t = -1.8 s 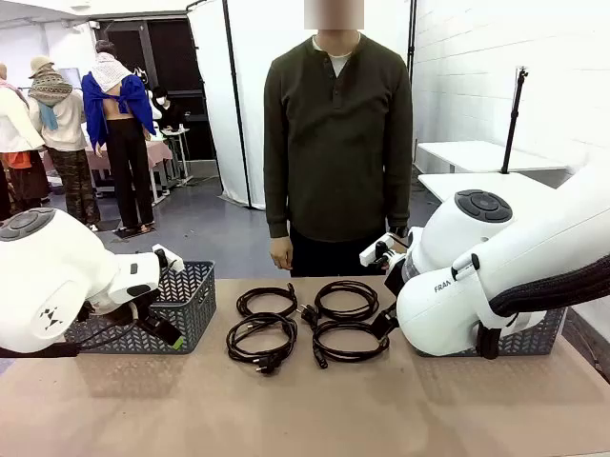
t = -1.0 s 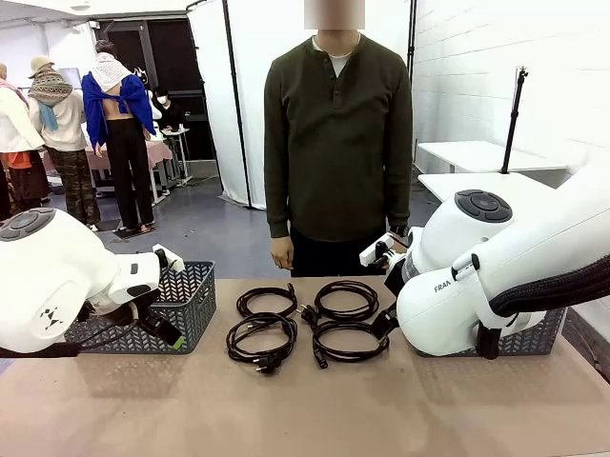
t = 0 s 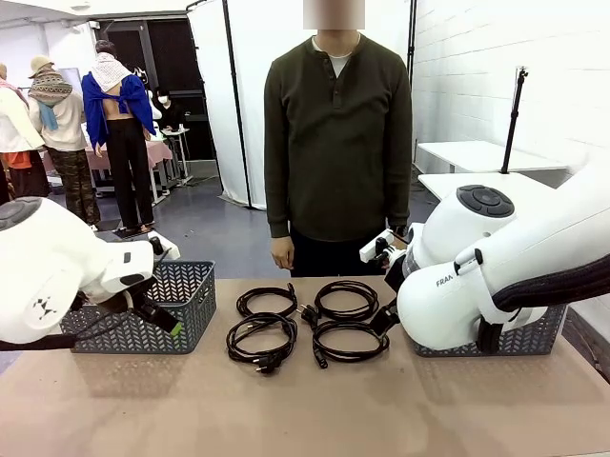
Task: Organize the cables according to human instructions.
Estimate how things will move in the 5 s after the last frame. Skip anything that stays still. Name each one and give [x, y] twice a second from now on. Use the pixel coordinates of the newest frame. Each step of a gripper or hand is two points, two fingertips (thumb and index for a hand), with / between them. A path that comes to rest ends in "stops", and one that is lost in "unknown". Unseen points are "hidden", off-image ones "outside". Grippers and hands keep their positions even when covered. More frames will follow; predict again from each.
hand on the left: [291, 264]/[288, 269] [290, 264]/[287, 269] [290, 264]/[287, 269] [290, 264]/[287, 269] [293, 265]/[290, 270] [300, 264]/[297, 270] [307, 260]/[304, 266] [313, 259]/[310, 265] [309, 261]/[306, 267] [302, 263]/[299, 270] [291, 264]/[288, 270]
hand on the right: [384, 263]/[387, 268] [384, 263]/[386, 268] [384, 263]/[386, 268] [385, 263]/[387, 268] [396, 256]/[401, 261] [426, 250]/[441, 253] [433, 253]/[450, 257] stops
robot's left gripper: [176, 331]/[148, 312] [162, 304]/[139, 283] [148, 294]/[133, 270] [140, 295]/[128, 270] stops
robot's right gripper: [408, 312]/[377, 333] [415, 287]/[388, 308] [429, 274]/[411, 294] [429, 269]/[416, 287] [432, 270]/[417, 288] [432, 270]/[418, 288] [433, 270]/[418, 288] [433, 271]/[418, 289] [433, 271]/[418, 289] [433, 271]/[418, 289] [399, 271]/[376, 284]

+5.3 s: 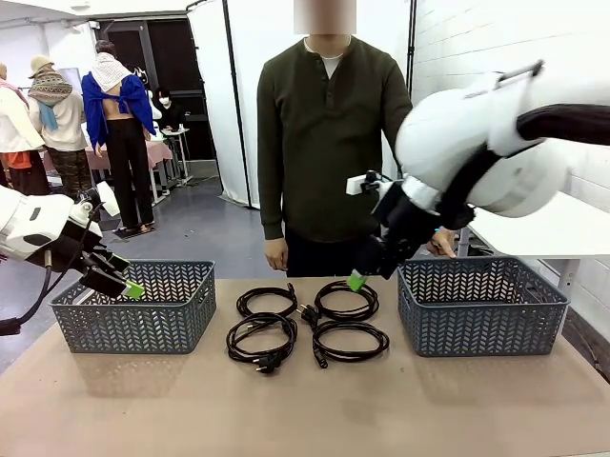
robot's right gripper: [380, 278]/[350, 288] [361, 291]/[327, 304] [353, 300]/[319, 313] [352, 300]/[317, 312] [352, 312]/[315, 319] [344, 323]/[305, 329] [339, 328]/[301, 333] [340, 331]/[303, 337] [343, 334]/[305, 340] stops

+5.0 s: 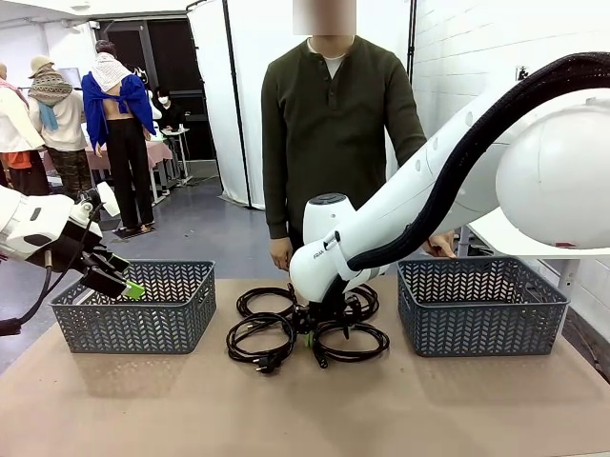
black power cable with plug: [347, 340] [347, 340] [348, 339] [350, 339] [346, 324] [337, 293] [343, 287] [351, 283] [363, 279] [411, 265] [456, 260]
hand on the right: [436, 252]/[455, 257] [436, 252]/[455, 257] [436, 252]/[455, 257] [436, 252]/[455, 257] [430, 252]/[446, 257] [416, 252]/[426, 256] [388, 257]/[393, 261] [385, 260]/[390, 265] stops
robot's right gripper: [344, 338]/[307, 344] [343, 338]/[309, 344] [331, 341]/[317, 343] [324, 345]/[318, 346] [328, 328]/[322, 329] [318, 301]/[313, 303] [343, 293]/[340, 296] [351, 291]/[349, 295] [361, 287]/[360, 291] [415, 269]/[414, 272] [460, 268]/[460, 272]

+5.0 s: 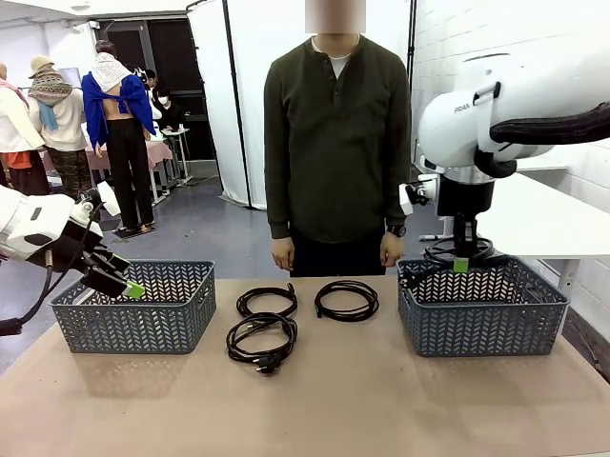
black power cable with plug: [456, 260] [472, 264] [472, 265] [472, 279] [477, 316] stops
robot's right gripper: [460, 268]/[460, 272] [479, 273]/[480, 276] [478, 271]/[479, 275] [475, 274]/[477, 278] [471, 265]/[474, 279] [472, 258]/[478, 279] [472, 259]/[477, 280] [472, 259]/[477, 280] [446, 253]/[443, 269] [408, 251]/[398, 270] [382, 278]/[369, 302]

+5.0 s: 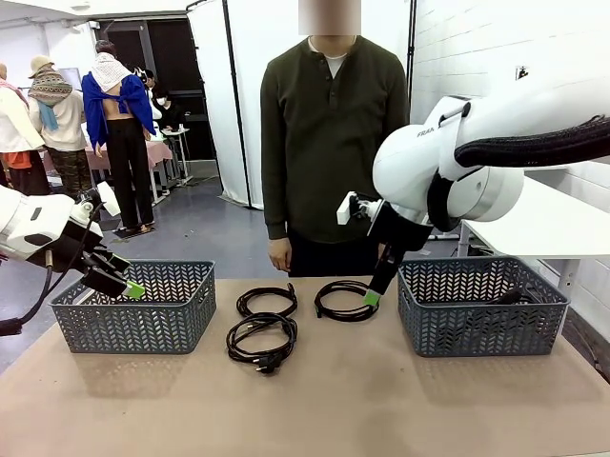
hand on the left: [288, 265]/[285, 271] [288, 265]/[285, 272] [288, 266]/[285, 272] [277, 266]/[274, 273] [265, 266]/[263, 273] [260, 267]/[258, 274] [258, 270]/[257, 277] [273, 266]/[271, 273] [292, 265]/[289, 272] stops
hand on the right: [379, 260]/[383, 266] [379, 260]/[383, 266] [379, 260]/[383, 266] [402, 256]/[414, 262] [424, 252]/[446, 258] stops
robot's right gripper: [382, 278]/[369, 302] [371, 283]/[359, 308] [373, 282]/[361, 307] [373, 282]/[361, 307] [373, 282]/[361, 307] [373, 282]/[361, 307] [373, 282]/[361, 307] [368, 272]/[349, 292] [354, 256]/[324, 265] [351, 264]/[317, 269] [348, 271]/[315, 275]

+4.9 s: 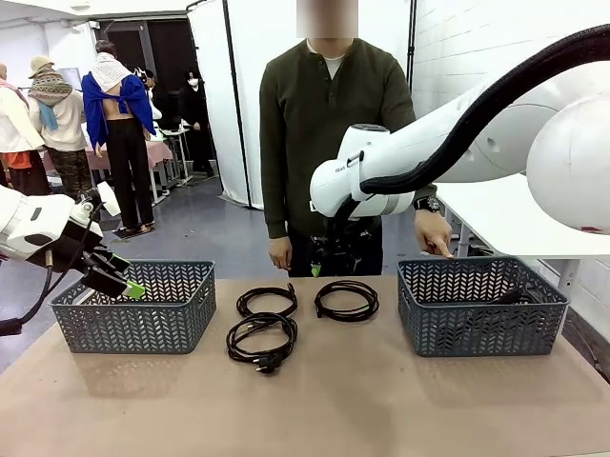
robot's right gripper: [349, 271]/[315, 275] [348, 270]/[315, 273] [348, 274]/[313, 275] [345, 285]/[309, 283] [344, 290]/[309, 288] [344, 294]/[310, 291] [344, 297]/[312, 295] [344, 299]/[312, 297] [346, 301]/[314, 298] [345, 303]/[314, 302] [338, 304]/[316, 303]

